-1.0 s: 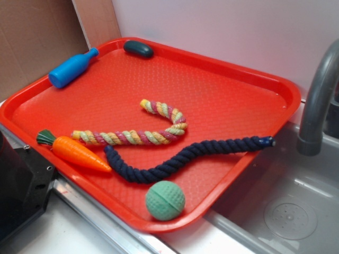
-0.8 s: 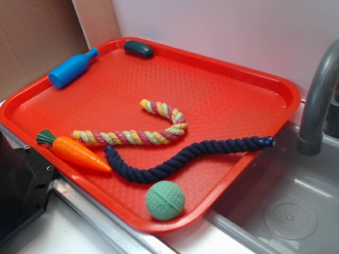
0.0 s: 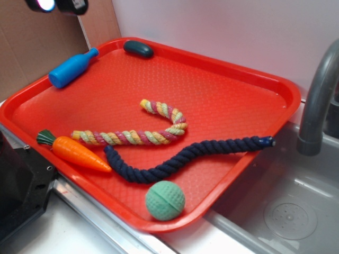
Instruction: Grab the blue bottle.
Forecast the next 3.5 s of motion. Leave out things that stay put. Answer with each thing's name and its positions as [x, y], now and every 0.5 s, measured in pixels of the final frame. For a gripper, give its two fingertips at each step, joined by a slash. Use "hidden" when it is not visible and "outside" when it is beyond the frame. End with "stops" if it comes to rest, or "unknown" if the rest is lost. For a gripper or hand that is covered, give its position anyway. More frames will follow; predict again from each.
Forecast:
blue bottle: [71, 69] [71, 69] [71, 69] [71, 69] [73, 69] [78, 69] [83, 70] [86, 70]
robot's right gripper: [48, 16]/[76, 18] [63, 26]/[82, 33] [64, 31]/[84, 37] [45, 43]/[70, 47] [50, 65]/[74, 70] [69, 76]/[92, 82] [80, 84]/[107, 86] [76, 83]/[105, 77]

